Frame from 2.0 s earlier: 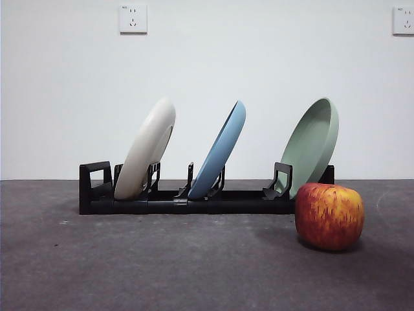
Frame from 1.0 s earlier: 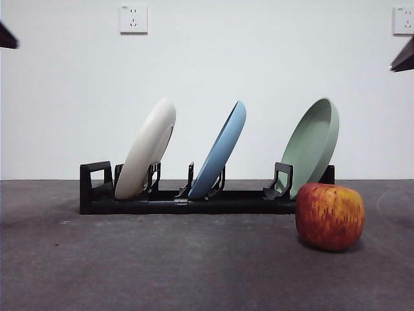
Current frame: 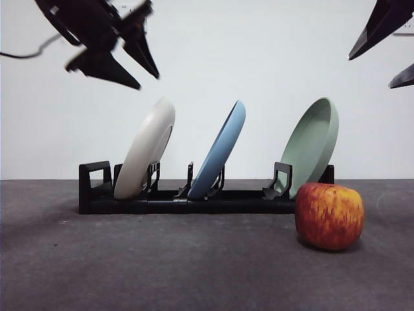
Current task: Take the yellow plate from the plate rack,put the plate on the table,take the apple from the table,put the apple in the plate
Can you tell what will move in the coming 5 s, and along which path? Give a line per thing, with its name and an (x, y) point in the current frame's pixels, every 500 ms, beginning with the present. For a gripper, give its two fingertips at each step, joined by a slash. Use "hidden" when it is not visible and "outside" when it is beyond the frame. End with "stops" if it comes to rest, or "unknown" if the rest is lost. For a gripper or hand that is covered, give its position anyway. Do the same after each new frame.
pale cream plate: (146, 149) (145, 148) (111, 72) (95, 78) (120, 171) (146, 237) stops
red and yellow apple: (330, 216) (330, 216) (330, 216) (330, 216) (330, 216) (330, 216) (330, 216) (331, 216) (343, 215) (257, 64) (167, 146)
left gripper: (140, 87)/(158, 77) (157, 106)/(169, 106) outside outside (171, 160)/(178, 161) (199, 238)/(207, 251) outside outside outside outside outside
right gripper: (349, 59)/(389, 87) (349, 59)/(389, 87) (348, 59)/(388, 87) (349, 59)/(389, 87) (347, 57)/(389, 85) (342, 52)/(387, 82) (288, 74)/(347, 92) (291, 209)/(355, 203) (305, 242)/(364, 225) (216, 82)/(273, 86) (128, 173)/(184, 166)

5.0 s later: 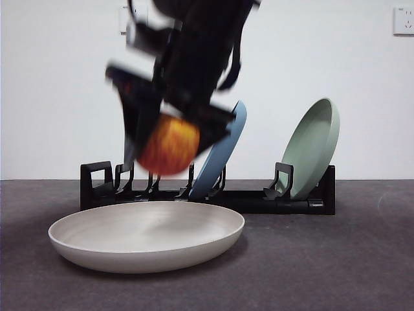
red and yellow apple: (167, 143) (165, 209) (164, 210) (161, 211) stops
left gripper: outside outside outside outside outside outside (64, 20)/(67, 16) (36, 8)/(39, 5) (2, 52)/(5, 46) (0, 56)/(1, 51) (1, 63)/(3, 58)
right gripper: (128, 170)/(184, 163) (127, 236)/(182, 226) (125, 236)/(183, 227) (117, 210)/(182, 208) (157, 99)/(206, 109) (249, 0)/(269, 8) outside (367, 23)/(369, 27) (407, 23)/(408, 29) (408, 21)/(410, 27) (409, 21)/(410, 27)

